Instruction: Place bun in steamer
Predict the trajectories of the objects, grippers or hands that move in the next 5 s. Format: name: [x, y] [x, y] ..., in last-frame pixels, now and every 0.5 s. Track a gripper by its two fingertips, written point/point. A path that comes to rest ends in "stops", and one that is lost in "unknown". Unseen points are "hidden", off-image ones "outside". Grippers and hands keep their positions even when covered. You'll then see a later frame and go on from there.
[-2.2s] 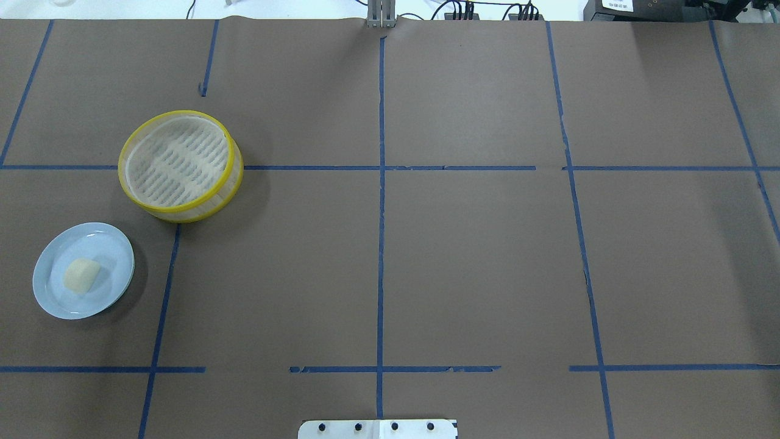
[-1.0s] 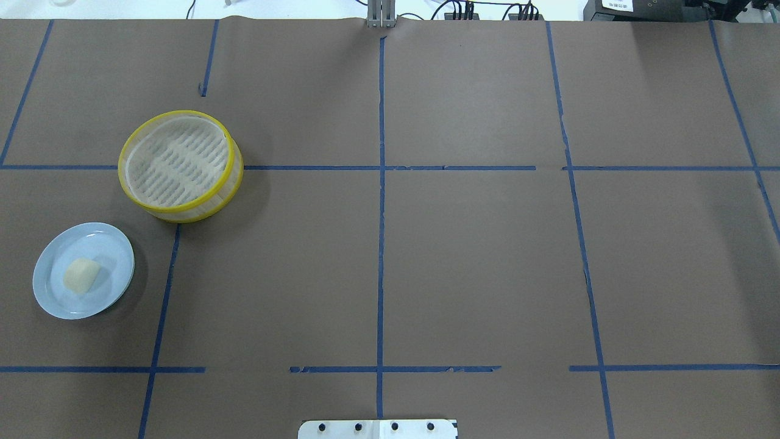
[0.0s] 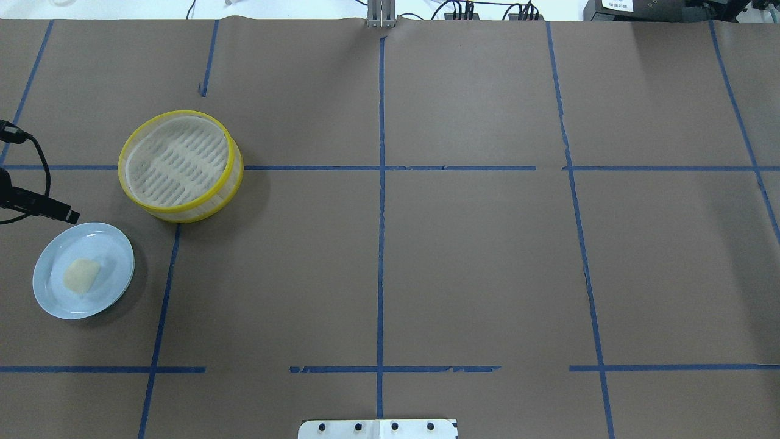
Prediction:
white bun: [82, 276] [82, 276] [82, 276] [82, 276] [82, 275] [84, 274] [87, 268] [96, 242] [124, 216] [153, 189] [173, 172]
black robot gripper: [76, 223]/[79, 215] [105, 256]/[109, 247] [108, 270]/[112, 260] [101, 281]/[106, 269] [97, 285]/[102, 273] [96, 282]/[101, 270] [96, 274]/[101, 263] [104, 247]/[108, 237] [133, 220]/[136, 209] [162, 193]/[164, 181] [182, 175]/[185, 162]

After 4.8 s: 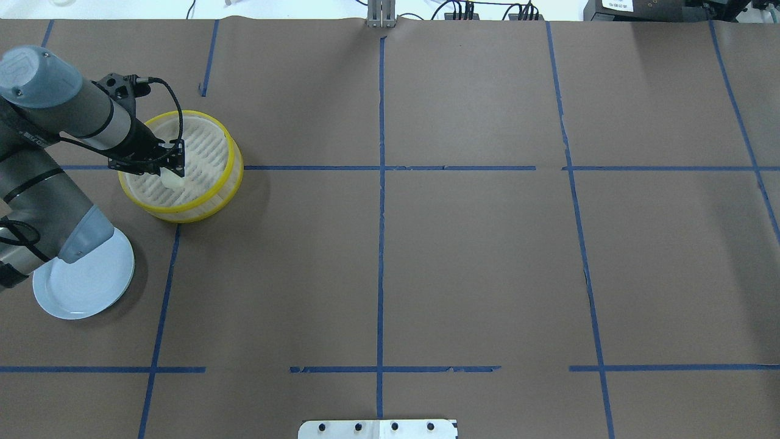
black robot gripper: [180, 176]/[183, 162] [185, 174]/[188, 161] [190, 173]/[192, 159] [184, 163]/[186, 148] [145, 140]/[146, 126] outside outside outside outside outside outside

